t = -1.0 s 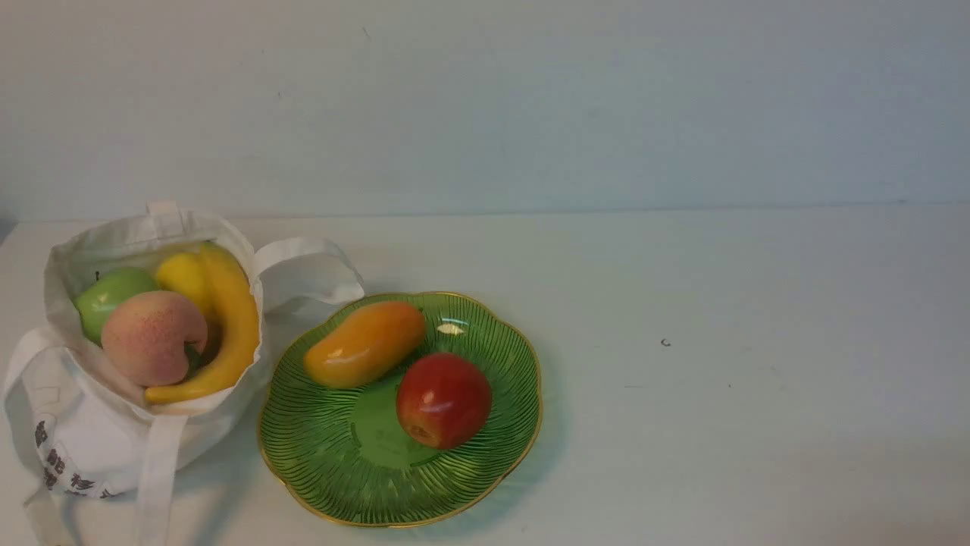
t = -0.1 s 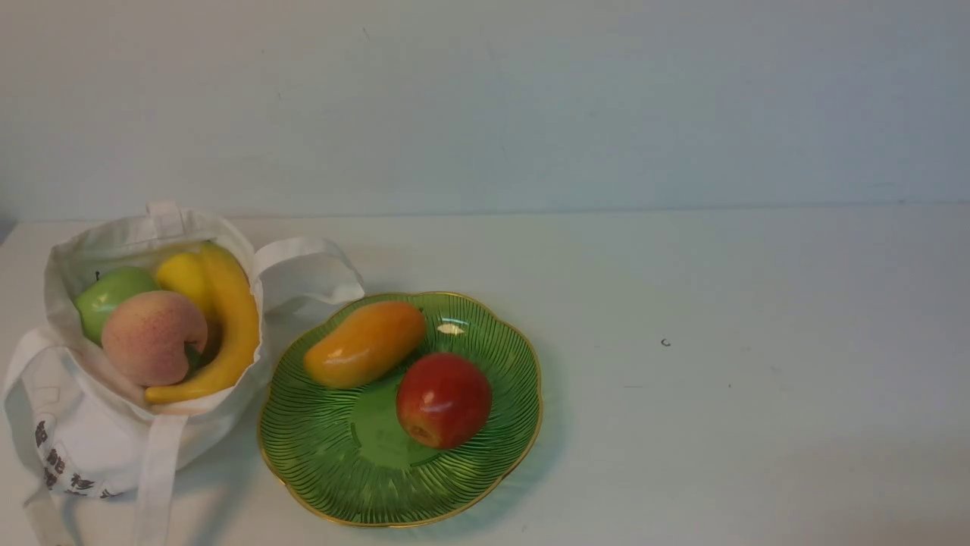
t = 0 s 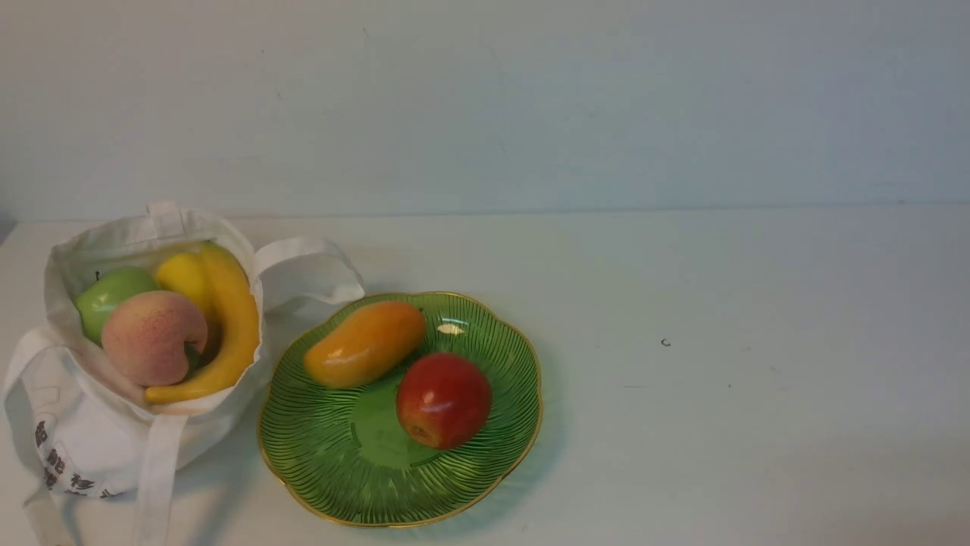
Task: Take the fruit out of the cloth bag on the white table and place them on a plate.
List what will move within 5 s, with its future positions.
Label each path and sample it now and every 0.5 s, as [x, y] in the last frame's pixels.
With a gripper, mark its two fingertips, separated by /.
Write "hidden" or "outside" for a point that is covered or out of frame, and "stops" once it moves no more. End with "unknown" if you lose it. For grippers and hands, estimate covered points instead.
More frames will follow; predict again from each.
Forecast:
pink peach: [155, 338] [155, 338] [155, 338] [155, 338] [155, 338] [152, 340] [165, 342] [148, 295] [279, 327] [349, 430] [361, 436]
robot's left gripper: outside outside [131, 522]/[131, 522] [117, 402]/[117, 402] [104, 368]/[106, 368] [107, 310]/[176, 315] [117, 331]/[198, 343] [118, 315]/[188, 324] [207, 264]/[281, 267] [306, 415]/[370, 432] [316, 418]/[388, 435]

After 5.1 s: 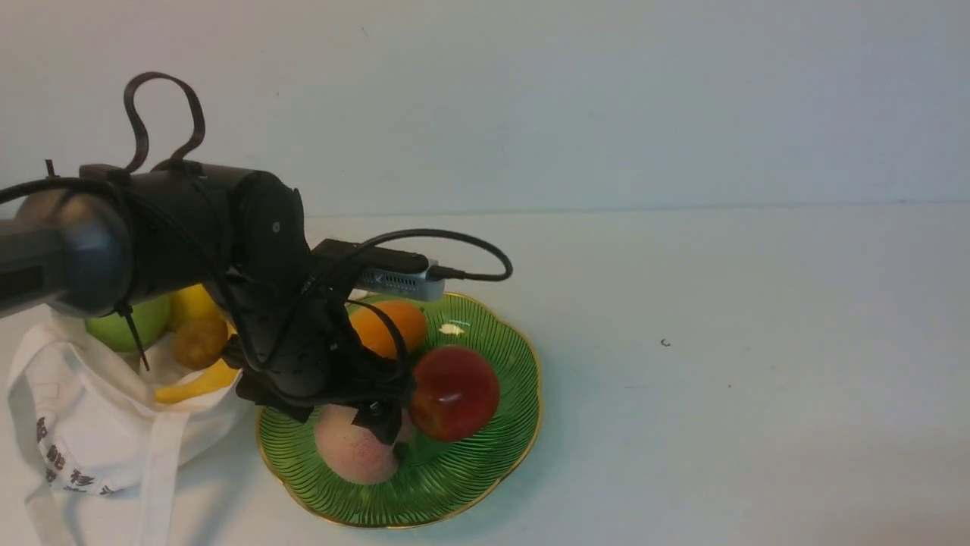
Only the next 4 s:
pink peach: [364, 437] [363, 421] [367, 414] stops
robot's left gripper: [314, 416]/[391, 435] [313, 312]/[354, 326] [196, 339]/[196, 339] [33, 442]/[33, 442] [38, 528]/[38, 528] [91, 543]/[91, 543] outside outside outside

